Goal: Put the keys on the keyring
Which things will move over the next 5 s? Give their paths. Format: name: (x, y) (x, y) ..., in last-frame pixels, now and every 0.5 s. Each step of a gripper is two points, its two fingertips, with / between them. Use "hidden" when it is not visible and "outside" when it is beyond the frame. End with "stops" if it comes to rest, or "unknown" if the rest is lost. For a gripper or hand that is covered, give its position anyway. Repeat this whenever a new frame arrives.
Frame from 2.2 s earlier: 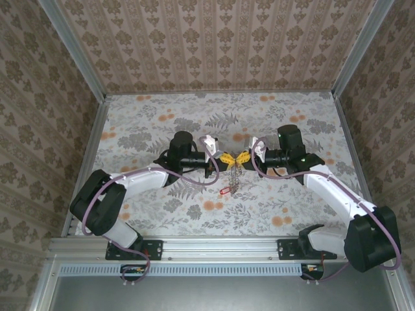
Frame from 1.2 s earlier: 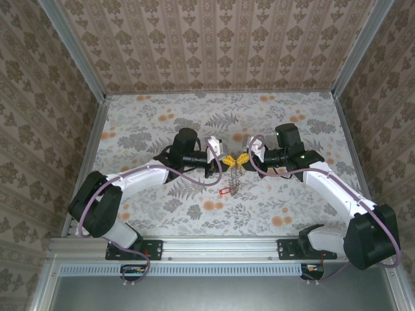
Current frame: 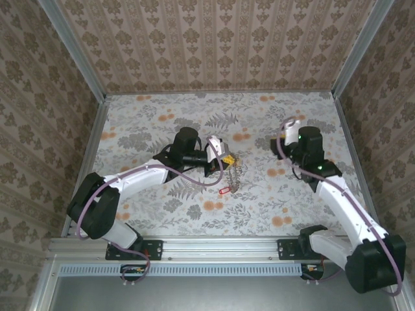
key with green tag: hidden hidden (311, 165) (311, 165) (311, 165) (304, 166) (287, 168) (276, 175) stops
robot's right gripper: (272, 140)/(279, 138) (309, 158)/(315, 162) (317, 158)/(322, 163) (314, 160)/(319, 164) (313, 161)/(317, 164) (314, 162)/(315, 163) (288, 162)/(288, 163) (271, 171)/(272, 172) stops

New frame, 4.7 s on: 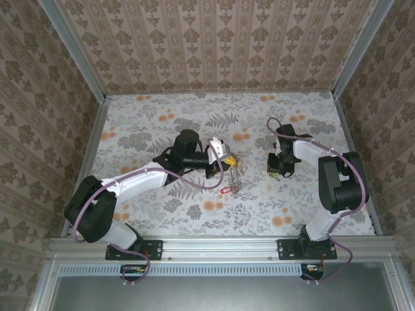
key with green tag: (274, 176) (274, 176) (274, 176) (274, 176) (274, 176) (275, 175) (275, 174) hidden hidden hidden (243, 168)
robot's right gripper: (270, 172)/(273, 172) (271, 172)/(273, 172) (271, 172)/(273, 172) (271, 172)/(273, 172) (271, 171)/(272, 172) (271, 172)/(272, 172) (270, 163)/(270, 163) (259, 163)/(260, 163) (251, 163)/(252, 162) (245, 165)/(245, 165) (241, 163)/(241, 163)

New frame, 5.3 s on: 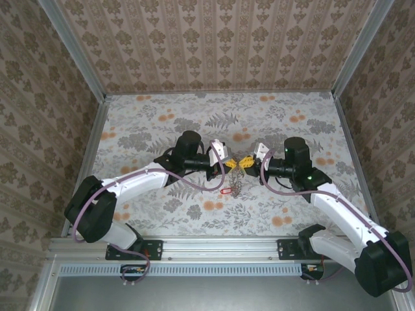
robot's right gripper: (239, 165)/(239, 164) (237, 163)/(238, 163) (236, 162)/(236, 162) (237, 160)/(237, 159) (239, 159)/(239, 159) (240, 161)/(241, 159) (247, 158)/(249, 154) (243, 169)/(245, 163) (240, 169)/(241, 164) stops

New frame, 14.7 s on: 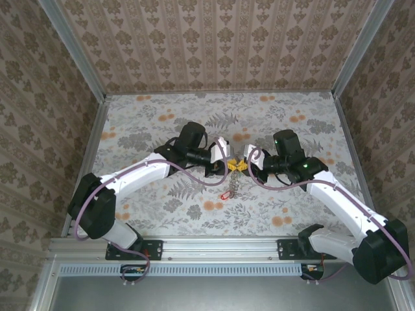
robot's left gripper: (235, 164)/(236, 169) (236, 167)/(236, 167) (236, 166)/(236, 166) (236, 164)/(236, 164) (236, 162)/(236, 167) (237, 167)/(237, 167) (236, 165)/(236, 165) (236, 161)/(236, 161) (236, 160)/(236, 160) (235, 160)/(236, 163) (236, 161)/(236, 167)

